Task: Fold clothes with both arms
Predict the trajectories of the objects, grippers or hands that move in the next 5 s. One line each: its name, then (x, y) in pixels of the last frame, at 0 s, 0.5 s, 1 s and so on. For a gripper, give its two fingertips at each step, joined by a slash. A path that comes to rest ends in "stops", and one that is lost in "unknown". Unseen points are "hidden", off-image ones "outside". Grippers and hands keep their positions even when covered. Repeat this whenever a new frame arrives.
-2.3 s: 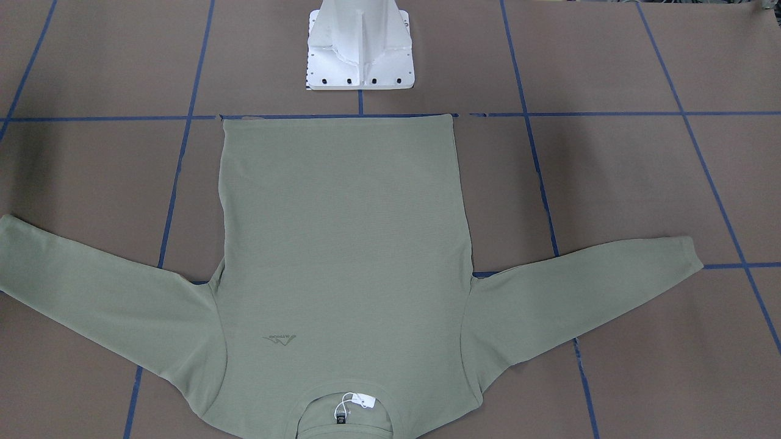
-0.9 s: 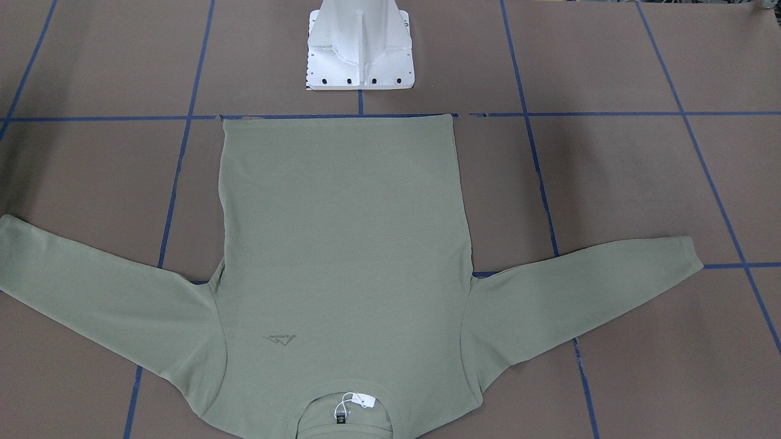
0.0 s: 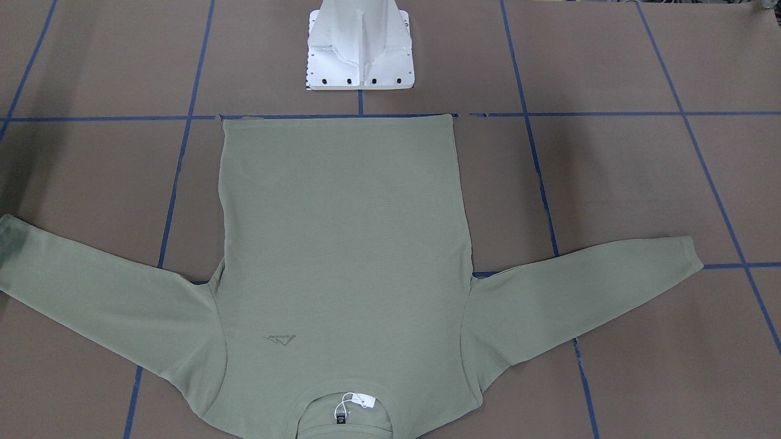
green long-sleeve shirt: (342, 290) (342, 290) (342, 290) (342, 290) (349, 290) (359, 289) (368, 289) (377, 287) stops
robot's right gripper: outside outside outside outside outside (53, 259)/(51, 259) (240, 267)/(239, 266) (415, 244)/(413, 244) (473, 247)/(471, 247) (484, 252)/(482, 252) (504, 250)/(477, 247)

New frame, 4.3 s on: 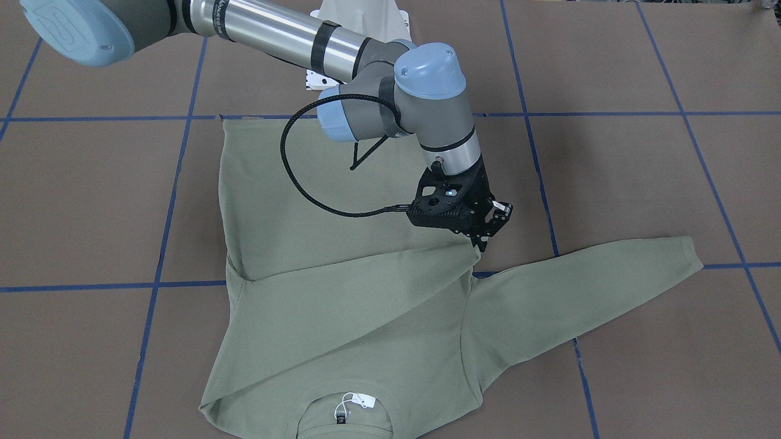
robot's left gripper: outside outside outside (772, 216)/(731, 209) (726, 233)/(692, 230) (715, 255)/(684, 253) (703, 256)/(675, 253) (695, 255)/(677, 254) (684, 256)/(683, 256) (659, 252)/(659, 252) (572, 260)/(572, 260)
robot's right gripper: (482, 250)/(481, 250) (495, 253)/(477, 251) (516, 247)/(467, 241) (419, 255)/(374, 247) (359, 253)/(320, 244) (335, 249)/(298, 240) (332, 250)/(295, 240) (332, 250)/(296, 240) (333, 249)/(296, 240) (316, 251)/(280, 242) (202, 254)/(170, 243)

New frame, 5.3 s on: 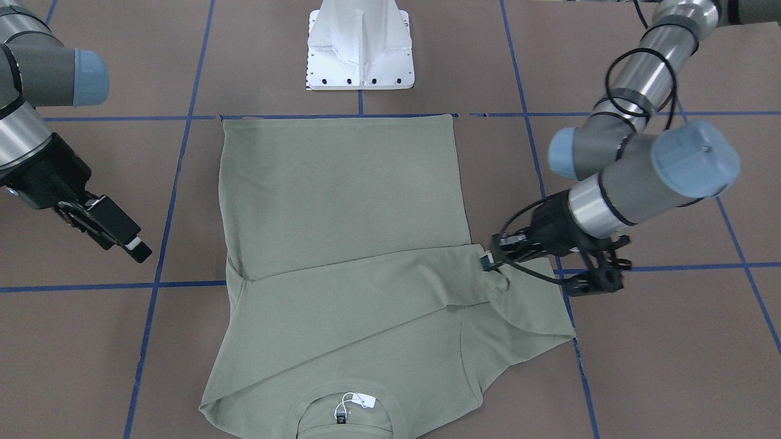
robot's left gripper: (479, 268)/(479, 268) (307, 276)/(306, 276) (249, 278)/(248, 278) (227, 289)/(226, 289) (231, 281)/(203, 283) (308, 247)/(274, 247) (405, 213)/(376, 208) (425, 203)/(397, 198) stops
robot's right gripper: (145, 259)/(113, 247) (64, 253)/(32, 243) (33, 247)/(2, 238) (29, 240)/outside (33, 237)/(3, 227) (148, 226)/(112, 218) (241, 166)/(208, 155) (250, 145)/(219, 133) (246, 137)/(218, 123) (241, 136)/(216, 123) (238, 135)/(217, 124)

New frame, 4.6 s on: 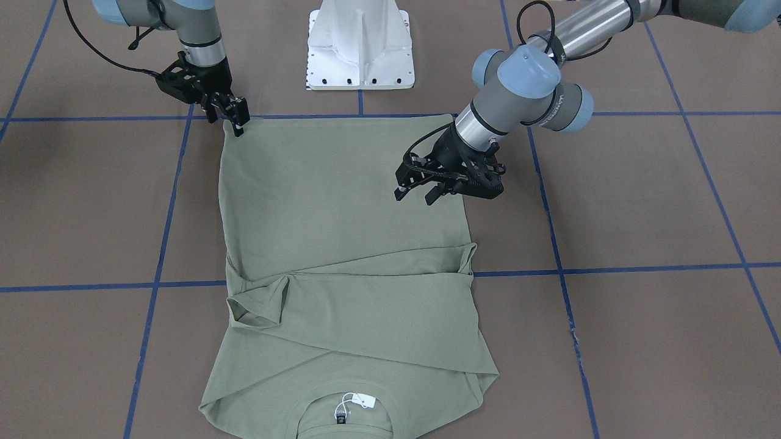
green long-sleeve shirt: (348, 282) (348, 281) (348, 281) (348, 280) (347, 280) (347, 279) (347, 279) (346, 278) (345, 269) (343, 258) (339, 236)
robot's left gripper: (425, 203)/(396, 199) (424, 203)/(396, 198) (424, 203)/(396, 198) (422, 188)/(396, 187) (450, 127)/(427, 131) (456, 110)/(435, 115) (455, 112)/(434, 117) (447, 118)/(430, 122) (438, 118)/(437, 119) (429, 78)/(428, 78) (421, 45)/(420, 45)
robot's right gripper: (240, 136)/(215, 123) (238, 134)/(218, 124) (232, 128)/(230, 127) (232, 119)/(231, 119) (227, 114)/(226, 113) (225, 113)/(224, 113) (225, 113)/(224, 113) (225, 113)/(224, 113) (226, 113)/(224, 113) (231, 86)/(230, 85) (224, 57)/(223, 57)

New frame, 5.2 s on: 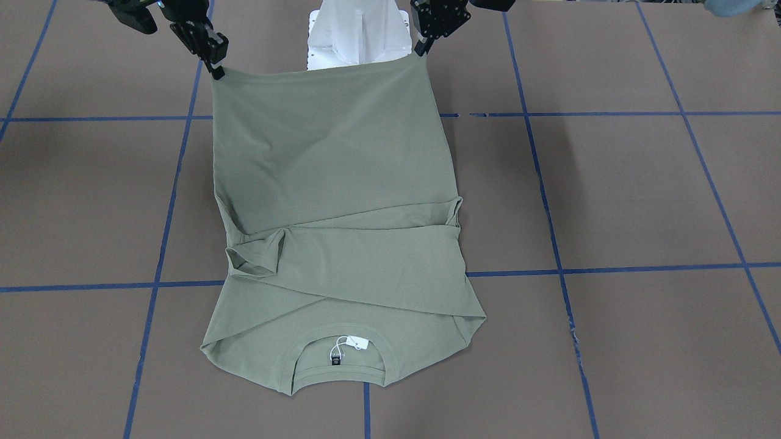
green long-sleeve shirt: (338, 228) (340, 248) (342, 268) (344, 285) stops
robot's left gripper: (419, 59)/(418, 59) (446, 164)/(445, 164) (480, 271)/(479, 271) (494, 311)/(493, 311) (497, 316)/(496, 316) (491, 317)/(489, 318) (503, 319)/(488, 321) (507, 320)/(490, 322) stops
robot's right gripper: (221, 79)/(220, 79) (218, 171)/(217, 170) (215, 268)/(213, 267) (205, 339)/(203, 338) (195, 357)/(193, 356) (192, 362)/(191, 361) (201, 365)/(188, 358) (222, 314)/(194, 297) (220, 250)/(196, 233) (225, 241)/(202, 224) (222, 237)/(201, 221)

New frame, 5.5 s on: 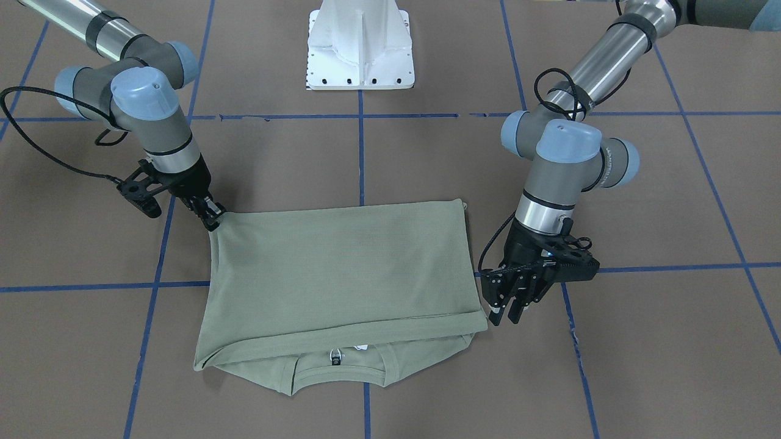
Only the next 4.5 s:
green long-sleeve shirt: (342, 287) (322, 260) (294, 205) (285, 179) (284, 167) stops
robot's left gripper: (511, 322)/(494, 323) (495, 288)/(477, 288) (467, 239)/(449, 237) (449, 220)/(430, 217) (434, 197)/(414, 197) (434, 186)/(414, 190) (425, 176)/(405, 180) (423, 176)/(403, 180) (421, 181)/(405, 184) (417, 190)/(416, 190)
robot's right gripper: (214, 228)/(213, 228) (211, 168)/(210, 167) (227, 78)/(226, 77) (249, 28)/(243, 25) (261, 45)/(234, 32) (235, 103)/(208, 86) (233, 127)/(207, 109) stops

